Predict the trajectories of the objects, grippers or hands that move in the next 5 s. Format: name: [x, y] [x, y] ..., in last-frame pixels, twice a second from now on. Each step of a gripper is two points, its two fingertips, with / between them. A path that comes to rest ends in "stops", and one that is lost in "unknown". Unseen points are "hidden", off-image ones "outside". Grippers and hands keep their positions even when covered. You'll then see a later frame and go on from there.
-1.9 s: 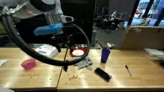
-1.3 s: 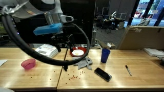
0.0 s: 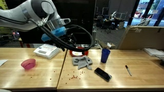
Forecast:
gripper: [75, 48]/[65, 51] [77, 47]/[68, 49] [79, 50]/[70, 50] [79, 53]/[71, 51] [80, 56]/[73, 53] [81, 59]/[75, 55] [83, 58]/[76, 55] [83, 57]/[77, 55] [84, 60]/[78, 57] [84, 61]/[78, 59] [82, 62]/[80, 61]

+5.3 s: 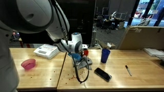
gray knitted cloth: [82, 63] [82, 63] [83, 63] [83, 63] [82, 63] [82, 63] [82, 63] [81, 63] [83, 64] [85, 66] [85, 67]
gripper: [81, 62]/[81, 62] [82, 62]/[80, 61] [83, 63]/[78, 60] [83, 62]/[77, 59] [81, 61]/[75, 58] [80, 62]/[74, 59] [79, 61]/[76, 60] [78, 61]/[78, 60] [80, 61]/[79, 61] [82, 63]/[81, 63] [81, 64]/[80, 63]

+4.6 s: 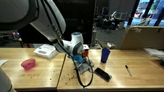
gray knitted cloth: [85, 66] [84, 67] [84, 65] [84, 64] [85, 64] [86, 66] [87, 70] [87, 75] [87, 77] stops
gripper: [81, 63]/[81, 63] [81, 63]/[80, 63] [81, 61]/[81, 61] [83, 59]/[82, 58] [85, 58]/[84, 58] [87, 61]/[87, 60] [87, 65]/[86, 65] [86, 70]/[85, 70] [85, 71]/[85, 71] [85, 71]/[85, 71] [84, 71]/[83, 71]

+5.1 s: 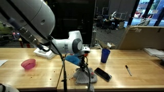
gray knitted cloth: [85, 77] [84, 76] [80, 74] [78, 70] [75, 66] [76, 65] [79, 65] [82, 68] [85, 75] [86, 78] [86, 78]
gripper: [84, 71]/[83, 71] [82, 71]/[81, 71] [78, 69]/[78, 69] [77, 66]/[76, 66] [74, 62]/[73, 62] [74, 61]/[73, 61] [78, 61]/[78, 60] [82, 62]/[81, 62] [85, 70]/[84, 69] [88, 76]/[88, 76] [90, 80]/[89, 80]

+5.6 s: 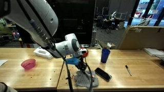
gray knitted cloth: [86, 79] [82, 78] [77, 76] [74, 74] [73, 69] [75, 67] [76, 65] [77, 67] [78, 71] [81, 73] [83, 74]
small red beans: [73, 75] hidden hidden hidden [68, 74] stops
gripper: [84, 74]/[84, 73] [81, 72]/[80, 72] [75, 72]/[75, 71] [73, 69]/[73, 68] [73, 64]/[72, 64] [73, 61]/[73, 61] [77, 60]/[76, 60] [77, 61]/[76, 60] [78, 66]/[77, 66] [82, 69]/[82, 69] [83, 71]/[83, 71]

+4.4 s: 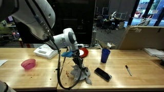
gray knitted cloth: [80, 73] [84, 74] [81, 75] [79, 75] [79, 75] [79, 76] [82, 81] [81, 83] [77, 83] [74, 82] [72, 78]
gripper: [81, 69]/[80, 69] [84, 70]/[83, 70] [78, 73]/[77, 73] [76, 74]/[76, 74] [76, 74]/[75, 74] [76, 75]/[75, 75] [80, 78]/[80, 78] [79, 80]/[79, 80] [76, 80]/[75, 80] [72, 78]/[72, 78] [70, 74]/[69, 74]

